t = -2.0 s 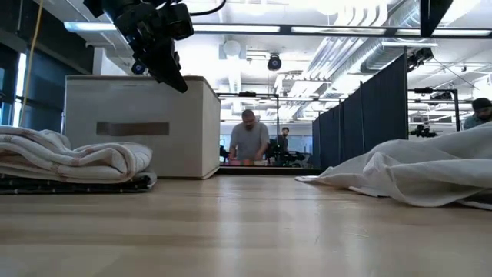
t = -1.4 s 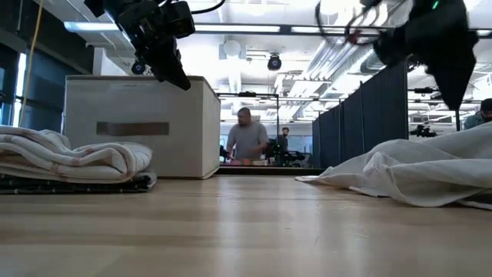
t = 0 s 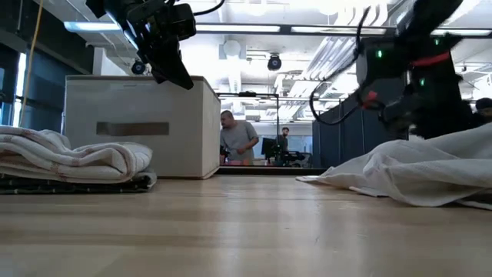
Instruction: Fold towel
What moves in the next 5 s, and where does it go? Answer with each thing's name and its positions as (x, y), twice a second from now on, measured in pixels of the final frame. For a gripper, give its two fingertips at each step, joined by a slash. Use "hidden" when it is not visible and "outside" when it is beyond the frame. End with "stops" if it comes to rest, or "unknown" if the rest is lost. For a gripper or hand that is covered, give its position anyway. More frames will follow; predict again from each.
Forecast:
white towel with tan checks: (419, 169) (421, 148) (422, 127) (430, 119) (430, 119) (427, 119) (411, 115) (362, 101) (326, 94) (301, 87) (294, 85)
left gripper: (189, 89)/(193, 85) (191, 70)/(210, 50) (193, 50)/(228, 15) (222, 88)/(253, 66) (261, 151)/(276, 143) (263, 173)/(271, 170) (246, 150)/(250, 148) (211, 51)/(216, 48) outside outside outside

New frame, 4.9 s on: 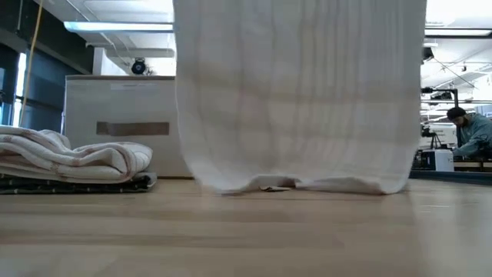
white towel with tan checks: (300, 81) (269, 100) (305, 136) (347, 134) (350, 131) (327, 138) (331, 140) (334, 139) (333, 138) (332, 137) (327, 147)
left gripper: outside outside outside (244, 2)/(248, 0) (215, 25)/(219, 22) (212, 37)/(217, 34) (224, 41)/(229, 38) (223, 31)/(227, 28) (207, 32)/(212, 29) (188, 36)/(194, 33) (165, 43)/(177, 40)
right gripper: outside outside outside outside outside (405, 0)/(410, 1) (409, 12)/(413, 15) (401, 8)/(405, 10) outside outside outside

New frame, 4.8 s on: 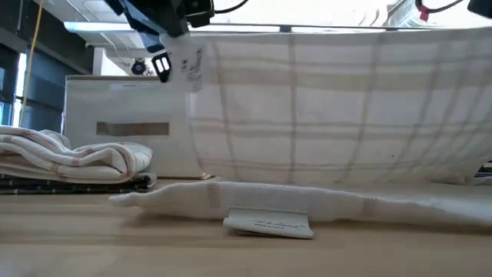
white towel with tan checks: (331, 137) (322, 161) (314, 185) (306, 204) (301, 202) (296, 201) (292, 200) (294, 200) (300, 199) stops
left gripper: (177, 38)/(184, 35) (148, 51)/(168, 48) (119, 63)/(152, 61) (101, 80)/(143, 78) (127, 117)/(157, 115) (153, 154)/(171, 153) (173, 183)/(181, 182) (168, 183)/(176, 182) (175, 172)/(183, 171) (217, 122)/(225, 120) (205, 115)/(214, 112)
right gripper: outside outside outside outside outside outside (397, 148)/(406, 149) (411, 170)/(423, 171) (439, 159)/(446, 159) (429, 123)/(437, 123) (422, 150)/(430, 149)

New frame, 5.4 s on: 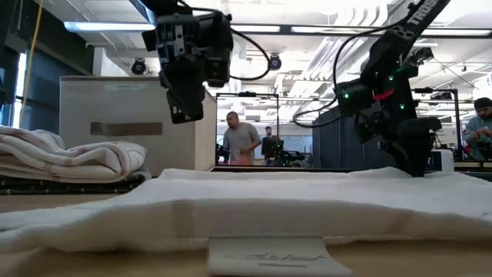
white towel with tan checks: (300, 199) (307, 198) (307, 198) (307, 197) (305, 185) (318, 164) (336, 159) (336, 165) (331, 169) (328, 175) (325, 180)
left gripper: (191, 120)/(201, 117) (184, 157)/(189, 156) (184, 170)/(188, 168) (185, 182)/(190, 181) (190, 165)/(195, 164) (192, 137)/(197, 135) (190, 133)/(195, 131) (186, 130)/(193, 128) (173, 121)/(182, 119) (177, 128)/(184, 126) (181, 136)/(186, 133)
right gripper: (414, 178)/(422, 178) (411, 178)/(419, 178) (411, 177)/(419, 177) (411, 177)/(420, 177) (412, 162)/(420, 162) (440, 121)/(446, 121) (479, 93)/(486, 93) outside outside outside outside

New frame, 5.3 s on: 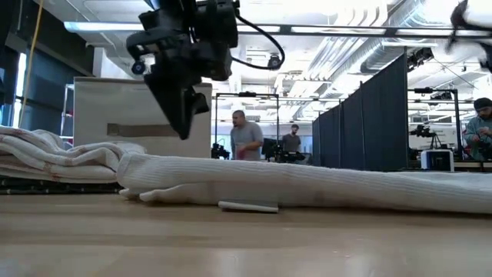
white towel with tan checks: (323, 183) (333, 180) (344, 177) (345, 170) (327, 160) (329, 171) (330, 175) (331, 175) (331, 175) (334, 176) (335, 176)
folded white towel with red stripes: (66, 155) (66, 155) (66, 155) (66, 155) (66, 155) (66, 155) (66, 155) (66, 155) (74, 155) (92, 157) (95, 157)
folded dark patterned towel: (71, 185) (71, 185) (71, 185) (71, 185) (71, 185) (71, 185) (71, 185) (71, 185) (79, 185) (95, 188) (98, 189)
left gripper: (183, 140)/(188, 138) (178, 154)/(184, 152) (172, 167)/(180, 166) (178, 175)/(188, 174) (201, 175)/(211, 173) (197, 174)/(205, 172) (171, 130)/(176, 128) (102, 130)/(107, 128) (78, 154)/(86, 153) (112, 146)/(118, 144) (83, 134)/(88, 132)
right gripper: outside outside outside outside (257, 75)/(267, 77) (240, 95)/(261, 113) (317, 35)/(343, 55) (357, 85)/(370, 89) (358, 109)/(365, 109) (364, 88)/(371, 87) (317, 129)/(323, 128)

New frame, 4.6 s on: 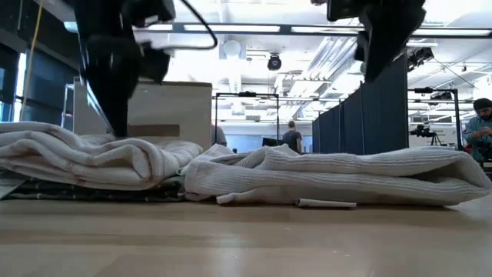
white towel with tan checks: (335, 176) (335, 176) (332, 175) (308, 133) (232, 74) (122, 72) (90, 115) (107, 128) (112, 130) (112, 131) (123, 134)
folded white towel with red stripes: (95, 157) (95, 157) (94, 157) (93, 157) (93, 157) (93, 158) (98, 160) (110, 162) (115, 162) (115, 162) (128, 163)
folded dark patterned towel: (98, 189) (98, 189) (97, 189) (97, 189) (97, 189) (97, 189) (100, 186) (109, 182) (112, 180) (112, 180) (123, 181)
left gripper: (120, 143)/(125, 142) (74, 132)/(79, 130) (66, 125)/(71, 123) (57, 105)/(62, 103) (40, 85)/(46, 83) (27, 80)/(33, 77) (35, 77)/(42, 74) (46, 76)/(52, 73) (52, 92)/(60, 89) (55, 119)/(65, 117) (81, 138)/(89, 136)
right gripper: (366, 82)/(372, 82) (305, 141)/(311, 139) (301, 161)/(314, 161) (295, 89)/(309, 90) (291, 9)/(304, 11) outside (130, 81)/(143, 87) (151, 128)/(162, 131) (162, 135)/(173, 137) (169, 138)/(178, 142) (194, 154)/(204, 155)

